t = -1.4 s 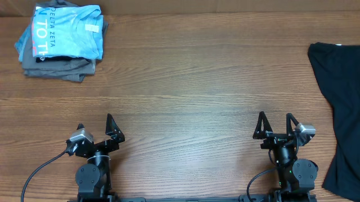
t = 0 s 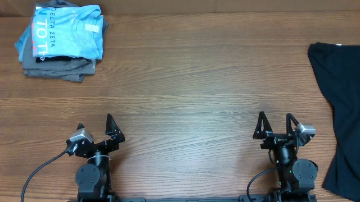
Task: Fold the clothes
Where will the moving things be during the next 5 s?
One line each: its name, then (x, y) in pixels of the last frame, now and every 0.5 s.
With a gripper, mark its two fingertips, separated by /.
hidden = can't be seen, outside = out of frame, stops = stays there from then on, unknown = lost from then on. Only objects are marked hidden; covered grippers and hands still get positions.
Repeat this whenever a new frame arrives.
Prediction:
robot's right gripper: (261, 113)/(287, 114) (261, 113)/(287, 114) (242, 123)/(258, 114) (271, 100)/(296, 93) (318, 34)/(349, 49) (358, 56)/outside outside outside outside outside outside

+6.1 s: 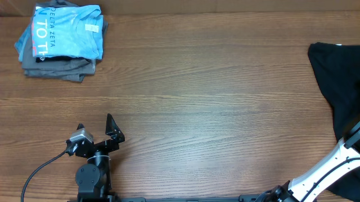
black t-shirt: (346, 102) (346, 102) (346, 102) (346, 102) (346, 102) (337, 88) (282, 70) (200, 75) stops
robot's left gripper: (82, 125)/(108, 114) (82, 125)/(108, 114) (82, 125)/(108, 114) (82, 125)/(108, 114) (82, 125)/(108, 114) (82, 125)/(108, 114) (82, 125)/(108, 114) (82, 125)/(108, 114) (82, 125)/(108, 114) (82, 124)/(108, 114) (99, 113)/(124, 113)
robot's right gripper: outside outside outside outside outside (349, 40)/(349, 40) (243, 34)/(243, 35) (156, 76)/(163, 74) (209, 45)/(237, 46) (253, 47)/(277, 58) (233, 48)/(255, 62)

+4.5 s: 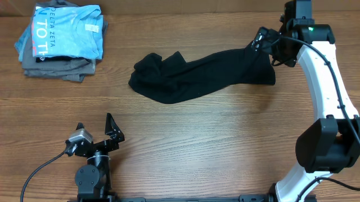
black t-shirt: (199, 75) (199, 75) (199, 75) (199, 75) (199, 75) (199, 75) (199, 75) (199, 75) (198, 77) (189, 86) (187, 90)
robot's left gripper: (82, 124)/(108, 114) (99, 113)/(124, 113) (105, 88)/(133, 91) (139, 82)/(165, 81) (137, 70)/(163, 71) (143, 77)/(159, 78) (143, 84)/(161, 85) (145, 87)/(161, 86) (154, 85)/(154, 85) (147, 95)/(147, 95) (145, 99)/(146, 99)
robot's right gripper: (253, 47)/(277, 58) (233, 48)/(255, 62) (226, 49)/(248, 62) (227, 49)/(249, 63) (229, 50)/(251, 63) (230, 50)/(253, 63) (231, 50)/(253, 63) (231, 50)/(254, 63) (232, 50)/(255, 63) (232, 43)/(255, 55) (226, 26)/(249, 33)

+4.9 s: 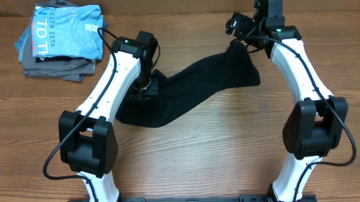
black t-shirt: (187, 90) (187, 90) (187, 90) (187, 90) (188, 89) (191, 85) (191, 84) (217, 89) (223, 114) (213, 112) (220, 102)
robot's left gripper: (145, 99)/(146, 99) (145, 97)/(147, 97) (145, 97)/(147, 97) (146, 96)/(147, 96) (146, 95)/(146, 95) (144, 92)/(144, 92) (139, 88)/(139, 88) (123, 96)/(123, 96) (73, 110)/(73, 110) (101, 64)/(101, 64) (95, 88)/(95, 88)
robot's right gripper: (227, 26)/(249, 35) (223, 41)/(244, 42) (228, 46)/(245, 47) (236, 49)/(241, 49) (248, 51)/(248, 51) (269, 38)/(269, 38) (278, 44)/(278, 44) (319, 57)/(319, 57) outside (334, 48)/(334, 48) (347, 62)/(347, 62)

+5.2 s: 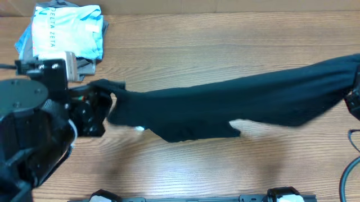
black t-shirt: (229, 100) (217, 79) (209, 39) (219, 55) (204, 84) (207, 92) (207, 106) (206, 114) stops
robot's left gripper: (97, 84)/(97, 84) (132, 17)/(132, 17) outside (127, 51)/(127, 51) (142, 83)/(142, 83) (140, 131)/(141, 131) (129, 144)/(145, 143) (152, 108)/(160, 108) (139, 110)/(153, 109) (138, 114)/(156, 115) (146, 118)/(150, 119)
robot's right gripper: outside outside outside (295, 45)/(295, 45) (285, 79)/(285, 79) (312, 104)/(315, 106) (292, 109)/(318, 128) (280, 93)/(297, 106) (265, 100)/(280, 112) stops

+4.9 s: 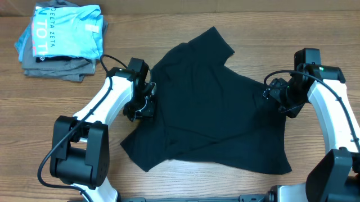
black t-shirt: (206, 114) (199, 117) (179, 120) (179, 120) (180, 120) (181, 120) stops
robot's left gripper: (143, 118)/(154, 119) (130, 130)/(130, 130) (99, 130)/(127, 120) (104, 127)/(131, 116) (104, 127)/(131, 115) (104, 127)/(131, 115) (104, 127)/(131, 115) (104, 127)/(131, 115) (105, 111)/(132, 101) (151, 84)/(151, 84) (155, 92)/(155, 92)
robot's right gripper: (263, 98)/(279, 110) (264, 96)/(279, 107) (257, 95)/(272, 106) (228, 102)/(244, 108) (229, 99)/(245, 104) (239, 105)/(241, 106) (270, 104)/(270, 104) (292, 114)/(312, 130) (298, 95)/(319, 117) (264, 106)/(264, 106) (260, 117)/(260, 117)

